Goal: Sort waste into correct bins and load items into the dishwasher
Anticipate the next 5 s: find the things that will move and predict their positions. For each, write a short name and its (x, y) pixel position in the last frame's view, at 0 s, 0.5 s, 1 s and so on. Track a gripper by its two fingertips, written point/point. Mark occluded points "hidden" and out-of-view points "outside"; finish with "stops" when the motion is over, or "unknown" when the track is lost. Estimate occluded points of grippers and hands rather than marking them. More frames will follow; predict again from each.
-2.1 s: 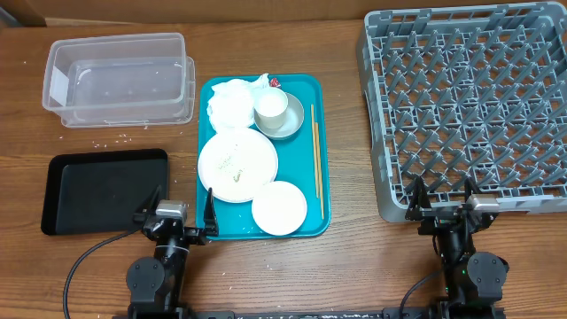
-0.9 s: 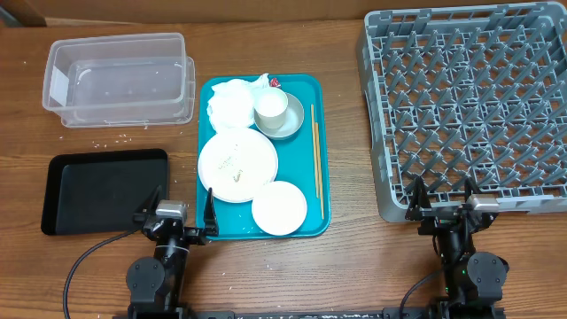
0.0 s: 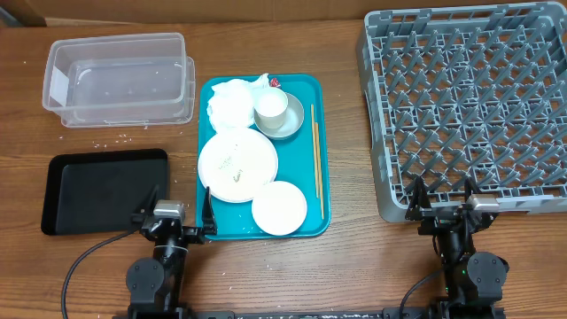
robot's left gripper: (158, 185)/(206, 187) (203, 180)/(233, 200) (186, 167)/(227, 194) (149, 76)/(205, 80) (178, 78)/(223, 78) (207, 83)/(234, 83) (220, 103)/(242, 104) (221, 102)/(234, 102) (226, 103)/(226, 103) (215, 94)/(240, 94) (228, 107)/(228, 107)

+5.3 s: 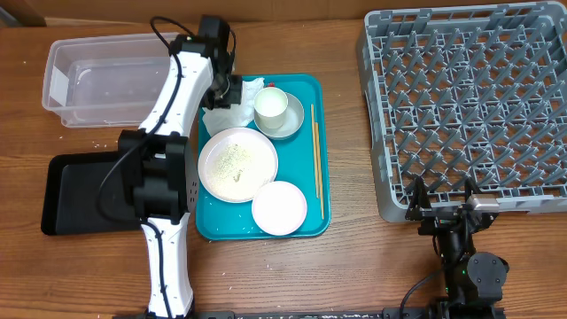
white paper napkin: (230, 107) (230, 107) (230, 109) (226, 99) (220, 66) (124, 59) (127, 87) stops
robot's left gripper: (226, 100)/(228, 101) (217, 90)/(240, 88) (232, 105)/(233, 105) (227, 93)/(228, 93) (208, 61)/(209, 61) (101, 47)/(111, 39) (128, 44)/(149, 26) (212, 54)/(240, 51) (222, 84)/(246, 88) (225, 91)/(245, 97) (235, 102)/(235, 102)

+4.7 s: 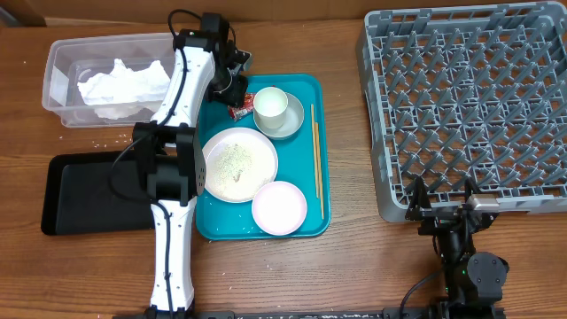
red snack wrapper: (248, 104) (248, 97) (189, 81) (119, 78) stops
robot's left gripper: (228, 99)/(242, 103) (231, 100)/(231, 100) (173, 38)/(173, 38) (114, 74)/(123, 44) (104, 69)/(111, 43) (19, 55)/(61, 10) outside/(41, 37) (10, 103)/(53, 54) stops
robot's right gripper: (419, 178)/(466, 178) (419, 178)/(466, 178) (419, 178)/(466, 178) (419, 178)/(466, 178) (419, 178)/(466, 178) (419, 178)/(466, 178) (417, 177)/(464, 175) (455, 217)/(482, 178) (565, 245)/outside (519, 126)/(565, 91) (334, 145)/(370, 135)

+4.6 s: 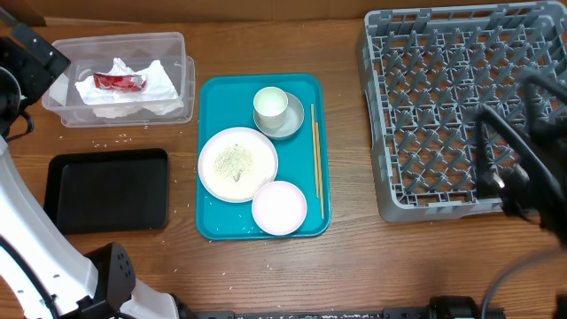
pale pink bowl: (279, 208) (279, 208) (279, 208) (279, 208) (277, 210) (275, 212) (292, 187) (374, 117) (455, 50) (462, 53) (470, 72)
robot's right gripper: (472, 100)/(514, 68) (310, 166)/(349, 149) (248, 217)/(283, 192) (245, 220)/(275, 203) (252, 219)/(274, 208) (248, 231)/(256, 226) (268, 218)/(268, 218) (339, 98)/(339, 98) (468, 33)/(468, 33) (468, 42)/(468, 42) (489, 57)/(489, 61)

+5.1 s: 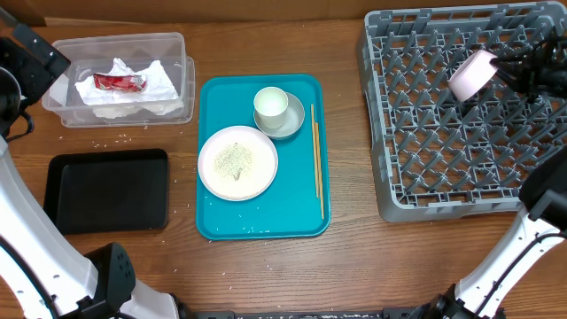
pale pink bowl: (473, 75) (476, 89) (477, 95) (477, 95) (479, 100) stops
white cup: (271, 107) (271, 107) (271, 107) (271, 107) (271, 107) (271, 107) (271, 107) (271, 107) (271, 107) (312, 100) (416, 84)
robot's right gripper: (491, 62)/(490, 66) (539, 87)/(543, 96) (488, 72)/(488, 72) (492, 90)/(492, 90) (480, 81)/(480, 81) (504, 111)/(504, 111) (371, 44)/(397, 57) (246, 99)/(276, 88) (255, 116)/(271, 109) (266, 110)/(266, 110) (406, 17)/(406, 17)

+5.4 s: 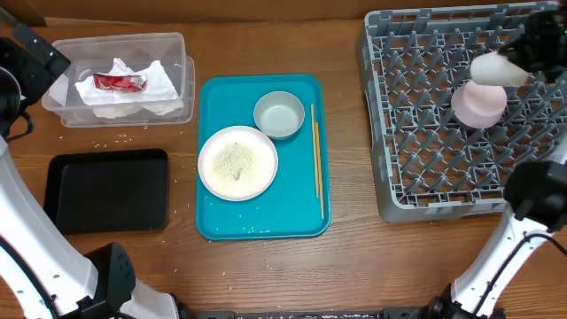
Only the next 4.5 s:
white cup: (499, 70) (479, 87) (459, 104) (446, 118) (449, 125) (451, 131) (451, 131) (456, 136) stops
robot's right gripper: (501, 52)/(501, 52) (470, 92)/(470, 93) (449, 101)/(449, 102) (460, 116)/(459, 124) (501, 128)/(507, 141) (451, 104)/(451, 104) (452, 116)/(452, 116) (476, 143)/(476, 143) (379, 67)/(403, 76) (267, 107)/(292, 102)

